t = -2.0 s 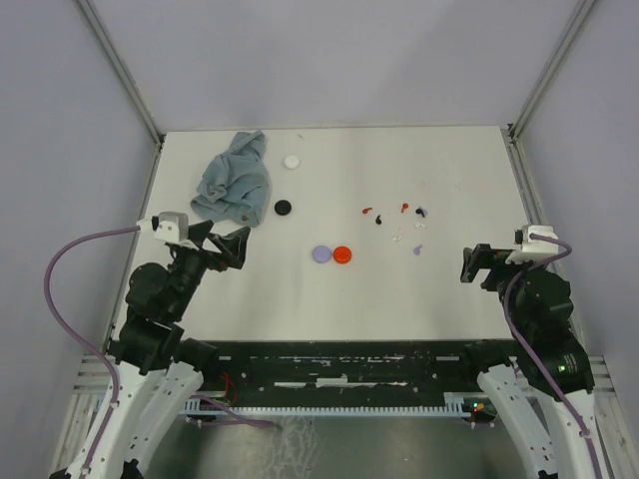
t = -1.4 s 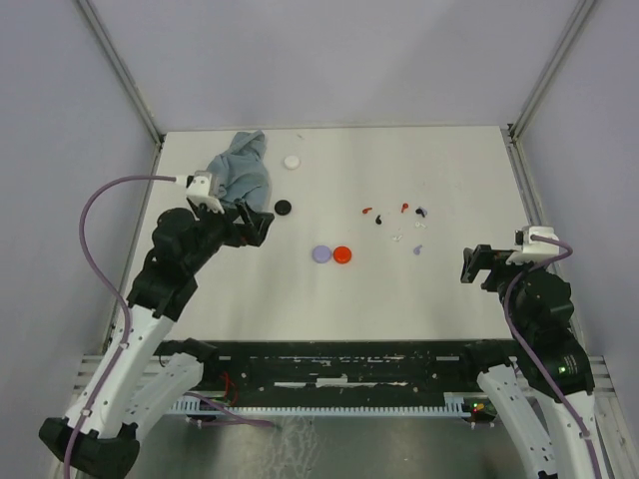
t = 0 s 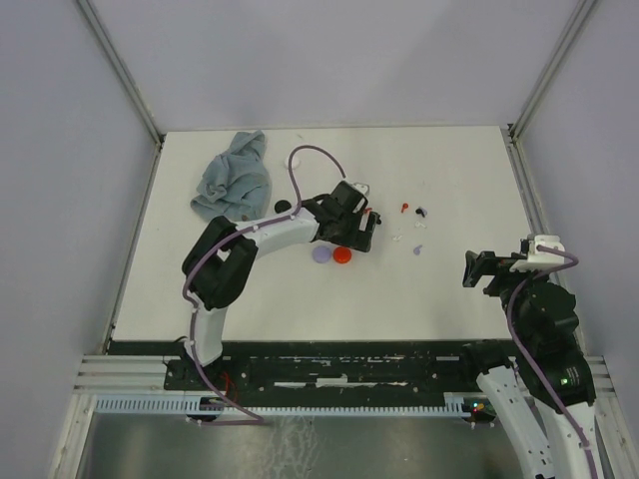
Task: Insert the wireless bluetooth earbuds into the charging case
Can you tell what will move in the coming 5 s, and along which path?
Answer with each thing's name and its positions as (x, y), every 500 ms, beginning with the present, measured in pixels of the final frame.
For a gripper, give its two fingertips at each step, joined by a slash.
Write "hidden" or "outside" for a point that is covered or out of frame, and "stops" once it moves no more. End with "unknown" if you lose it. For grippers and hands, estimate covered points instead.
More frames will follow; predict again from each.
red round charging case: (342, 254) (348, 261) (354, 270) (351, 269) hidden hidden hidden hidden hidden (344, 248) (350, 248)
robot's left gripper: (340, 241)/(368, 249) (347, 254)/(372, 265) (353, 260)/(376, 277) (334, 257)/(358, 274) (323, 255)/(348, 271) (331, 258)/(357, 271) (336, 263)/(354, 273) (333, 266)/(348, 273) (331, 250)/(346, 258) (338, 245)/(351, 257) (346, 243)/(357, 258)
robot's right gripper: (469, 250)/(510, 251) (468, 250)/(509, 252) (468, 250)/(509, 251) (469, 250)/(510, 251) (469, 250)/(510, 251) (469, 251)/(509, 252) (468, 251)/(509, 252) (456, 249)/(495, 248) (427, 243)/(461, 238) (390, 241)/(415, 239) (358, 239)/(378, 237)

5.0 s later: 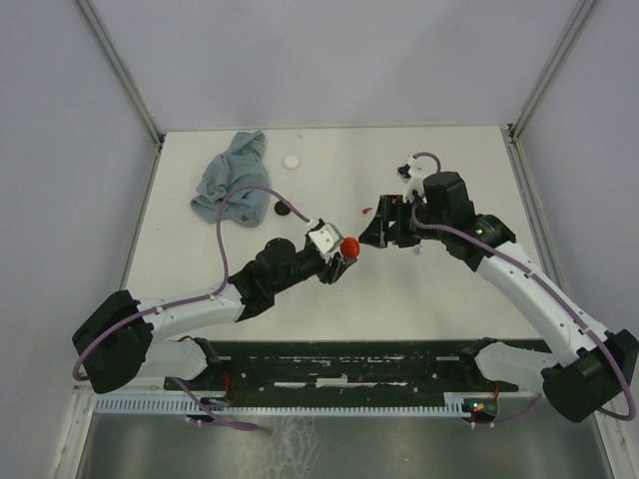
red round charging case: (349, 247) (350, 248) (348, 248) (345, 247) (342, 246) (341, 251) (341, 257) (342, 262) (341, 264) (337, 265) (328, 261)
robot's left gripper: (345, 243)/(357, 258) (347, 242)/(358, 258) (346, 242)/(358, 260) (326, 234)/(340, 255) (333, 241)/(336, 257) (337, 251)/(337, 263) (341, 257)/(341, 265) (344, 263)/(344, 269) (343, 265)/(343, 272) (340, 271)/(341, 279) (328, 264)/(331, 270)
robot's right gripper: (360, 238)/(381, 236) (346, 246)/(361, 243) (351, 247)/(354, 246) (350, 242)/(353, 240) (345, 245)/(347, 241) (340, 253)/(341, 249) (343, 257)/(344, 253) (344, 261)/(345, 257) (344, 266)/(347, 251) (344, 258)/(350, 241) (346, 241)/(361, 220)

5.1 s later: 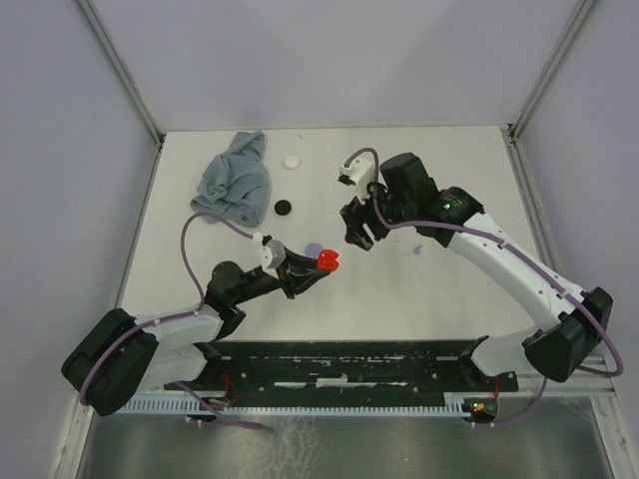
red round charging case: (327, 260) (314, 253) (313, 252) (314, 255) (315, 257) (316, 257) (316, 250) (323, 239) (326, 233) (325, 230) (323, 227)
red earbud: hidden hidden (404, 208) (408, 206) (407, 206) (410, 214) (404, 206) hidden (357, 217) hidden hidden
robot's left gripper: (326, 263)/(329, 269) (312, 256)/(316, 261) (312, 256)/(316, 261) (314, 259)/(317, 264) (314, 261)/(318, 266) (314, 261)/(318, 266) (315, 253)/(319, 260) (323, 241)/(327, 248) (326, 236)/(330, 243) (324, 232)/(329, 239) (323, 230)/(327, 236)
robot's right gripper: (347, 238)/(362, 219) (379, 215)/(401, 207) (399, 201)/(415, 201) (405, 203)/(415, 204) (403, 203)/(411, 204) (407, 209)/(410, 210) (400, 200)/(403, 201) (377, 201)/(380, 202) (350, 209)/(353, 209) (332, 217)/(334, 216) (328, 221)/(330, 220)

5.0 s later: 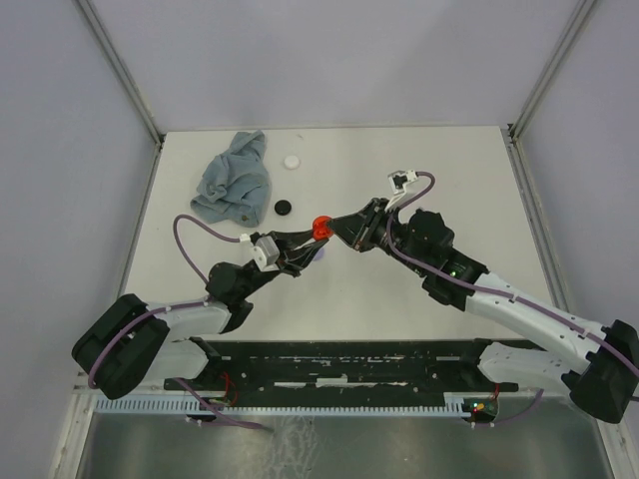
red round charging case: (323, 228) (323, 227) (323, 228) (323, 227) (321, 228) (312, 235) (307, 243) stops
robot's left gripper: (323, 230)/(328, 237) (323, 229)/(328, 236) (324, 229)/(328, 236) (324, 229)/(328, 235) (322, 229)/(327, 236) (308, 240)/(313, 245) (306, 246)/(310, 251) (307, 248)/(312, 253) stops
robot's right gripper: (328, 221)/(330, 221) (324, 223)/(327, 223) (325, 223)/(329, 223) (328, 226)/(336, 225) (331, 223)/(347, 221) (354, 209)/(372, 205) (356, 211)/(369, 202) (356, 208)/(367, 198) (358, 217)/(369, 208) (361, 216)/(370, 210) (362, 211)/(370, 205)

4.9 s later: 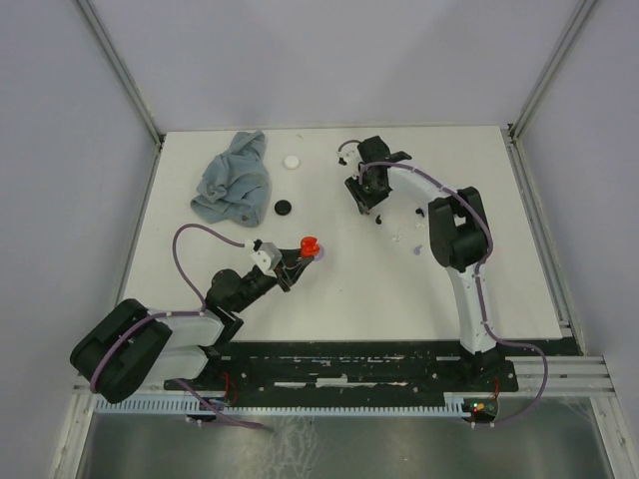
red earbud: hidden (367, 211) (366, 224) hidden (333, 232) hidden hidden hidden hidden hidden hidden
robot's left gripper: (308, 250)/(313, 255) (309, 251)/(313, 256) (309, 249)/(313, 254) (310, 248)/(314, 253) (313, 246)/(317, 252) (313, 243)/(317, 249) stops
robot's right gripper: (362, 212)/(370, 206) (363, 209)/(367, 207) (363, 221)/(366, 219) (350, 213)/(353, 211) (334, 220)/(338, 218) (310, 236)/(313, 234) (309, 236)/(312, 234) (308, 237)/(312, 235) (309, 240)/(315, 236) (307, 252)/(319, 244) (322, 235)/(340, 222)

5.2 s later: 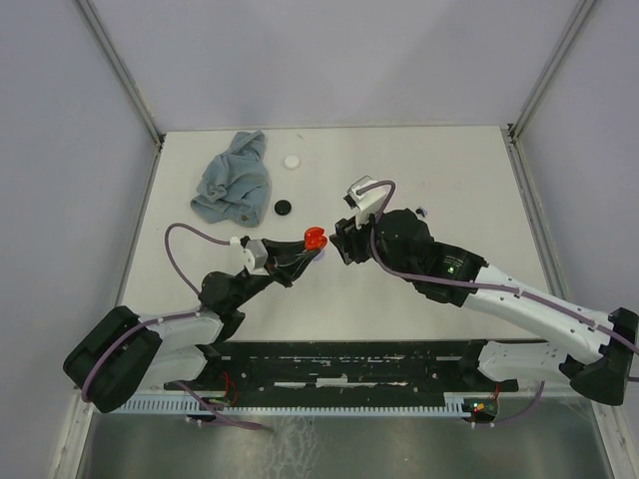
red round charging case: (316, 238) (317, 241) (318, 243) (321, 245) (327, 250) (332, 252) (336, 259) (340, 266) (344, 278) (348, 287) (348, 287)
robot's left gripper: (315, 241)/(319, 247) (318, 244)/(322, 251) (320, 244)/(323, 250) (322, 248)/(326, 255) (329, 256)/(331, 263) (334, 256)/(336, 263) (337, 254)/(340, 260) (339, 267)/(343, 269) (347, 294)/(351, 294) (338, 287)/(350, 284) (303, 271)/(324, 270)
robot's right gripper: (330, 236)/(348, 223) (328, 243)/(344, 229) (320, 251)/(336, 236) (317, 247)/(336, 230) (330, 262)/(347, 232) (332, 283)/(339, 251) (339, 281)/(347, 247) (357, 264)/(381, 238) (365, 264)/(394, 245) stops

